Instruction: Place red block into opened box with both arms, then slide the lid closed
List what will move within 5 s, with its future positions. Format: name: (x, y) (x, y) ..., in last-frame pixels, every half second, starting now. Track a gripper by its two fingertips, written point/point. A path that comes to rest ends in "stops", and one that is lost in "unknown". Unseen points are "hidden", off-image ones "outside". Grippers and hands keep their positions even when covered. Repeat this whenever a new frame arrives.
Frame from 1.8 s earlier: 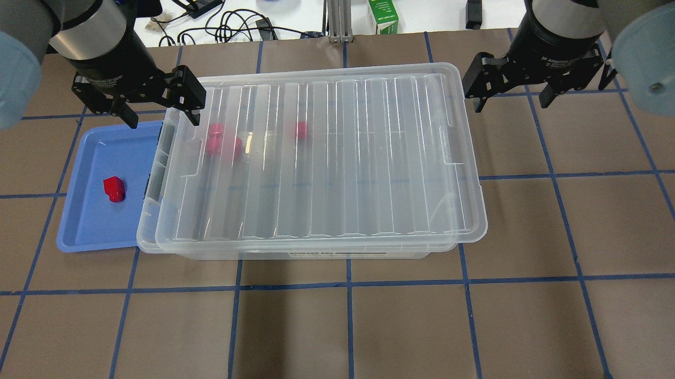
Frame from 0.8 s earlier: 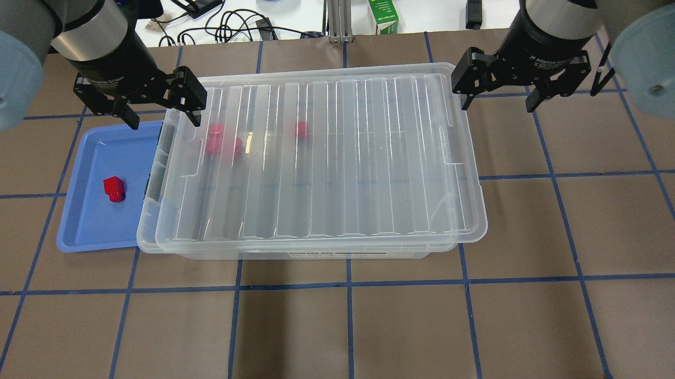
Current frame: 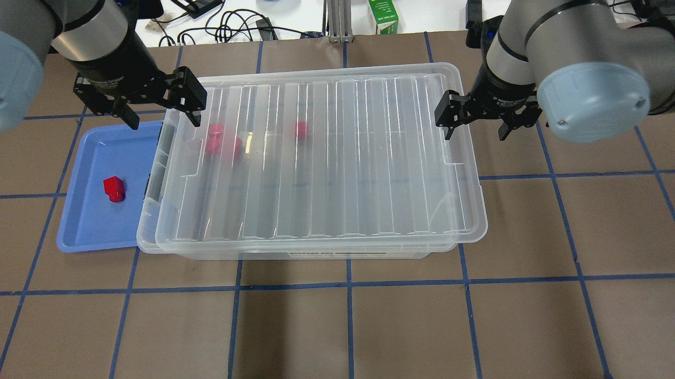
clear plastic lid: (321, 155) (331, 155) (346, 154) (380, 153) (409, 153) (422, 153) (431, 153) (441, 153) stops
robot's left gripper: (140, 124)/(196, 122) (140, 124)/(196, 121) (140, 124)/(196, 122) (135, 120)/(191, 117) (71, 108)/(127, 104) (27, 129)/(77, 122) (43, 145)/(85, 134) (65, 165)/(101, 157) (82, 189)/(115, 180) (101, 195)/(130, 187) (108, 192)/(122, 189)
robot's right gripper: (450, 134)/(499, 135) (457, 147)/(503, 146) (487, 148)/(533, 146) (516, 147)/(563, 144) (549, 145)/(597, 145) (566, 147)/(615, 147) (578, 147)/(627, 148) (582, 144)/(632, 144) (575, 119)/(626, 118) (524, 86)/(579, 88) (456, 84)/(515, 90)

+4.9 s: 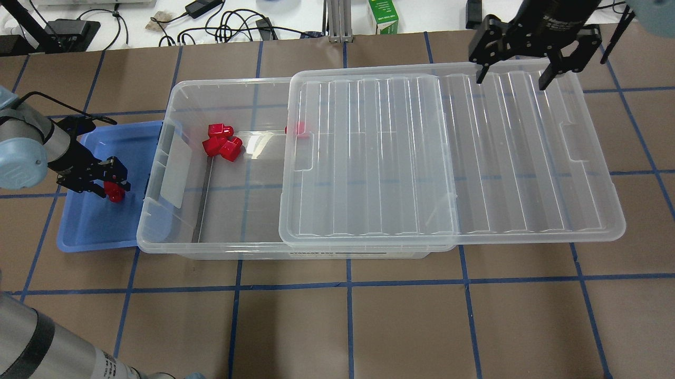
red block: (114, 188) (100, 153) (91, 120) (167, 128) (205, 151) (217, 172) (228, 192) (235, 204) stops
robot's left gripper: (107, 194)/(128, 189) (96, 174)/(109, 171) (85, 122)/(100, 121) (159, 132)/(176, 131) (205, 154)/(220, 154) (222, 182)/(236, 182) (223, 197)/(238, 198) (203, 177)/(237, 177) (168, 129)/(215, 129) (136, 117)/(190, 120) (134, 118)/(188, 121)
robot's right gripper: (468, 81)/(526, 88) (455, 89)/(515, 93) (457, 90)/(516, 93) (457, 89)/(517, 93) (459, 89)/(519, 92) (464, 87)/(523, 91) (521, 76)/(581, 78) (587, 78)/(647, 77) (634, 93)/outside (622, 133)/(670, 133) (608, 142)/(655, 142)

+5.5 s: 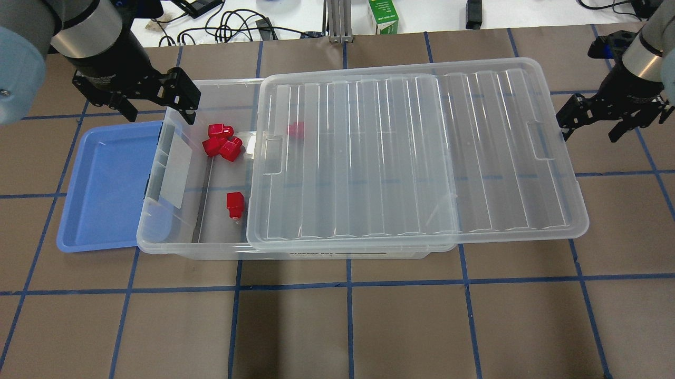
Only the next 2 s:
clear plastic lid: (409, 153) (385, 152) (337, 155) (326, 156) (326, 156)
robot's right gripper: (564, 138)/(611, 138) (523, 130)/(569, 131) (489, 130)/(534, 130) (479, 120)/(526, 121) (463, 77)/(517, 78)

